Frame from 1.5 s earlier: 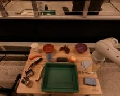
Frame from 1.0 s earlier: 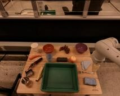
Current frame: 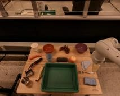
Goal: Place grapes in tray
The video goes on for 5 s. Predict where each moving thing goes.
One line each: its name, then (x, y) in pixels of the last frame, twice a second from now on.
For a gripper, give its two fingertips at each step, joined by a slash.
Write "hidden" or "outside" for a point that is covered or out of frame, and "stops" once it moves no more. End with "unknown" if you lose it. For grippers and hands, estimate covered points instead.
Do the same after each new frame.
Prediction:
robot's right gripper: (94, 70)/(90, 57) (94, 70)/(90, 57) (94, 70)/(90, 57) (94, 70)/(90, 57) (92, 68)/(88, 55) (90, 66)/(86, 53) (89, 65)/(86, 52) (88, 64)/(85, 51) (86, 62)/(83, 50) (85, 61)/(82, 49) (83, 60)/(80, 48)

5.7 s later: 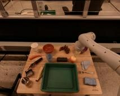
bunch of dark red grapes: (65, 49) (65, 49) (65, 49) (65, 49) (65, 49) (65, 49) (64, 48) (66, 47) (67, 48) (67, 50) (67, 53)
robot's right gripper: (75, 56)/(71, 45) (72, 54)/(68, 43) (70, 54)/(66, 44) (68, 53)/(64, 43) (68, 53)/(65, 44) (68, 53)/(65, 45) (67, 49)/(66, 47) (67, 45)/(67, 45) (67, 42)/(67, 42) (69, 43)/(69, 42) (74, 47)/(73, 46)

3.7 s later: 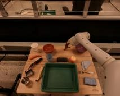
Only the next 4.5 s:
bunch of dark red grapes: (67, 46) (67, 49) (67, 51) (67, 54) (68, 56) (68, 59) (67, 62) (65, 65) (63, 66) (61, 66)
robot's right gripper: (68, 44)/(67, 43) (67, 42)/(67, 41) (71, 44)/(71, 43) (74, 50)/(73, 49) (73, 53)/(73, 52) (71, 58)/(70, 57) (69, 61)/(68, 60) (67, 64)/(67, 64) (67, 67)/(63, 62) (68, 70)/(59, 58)

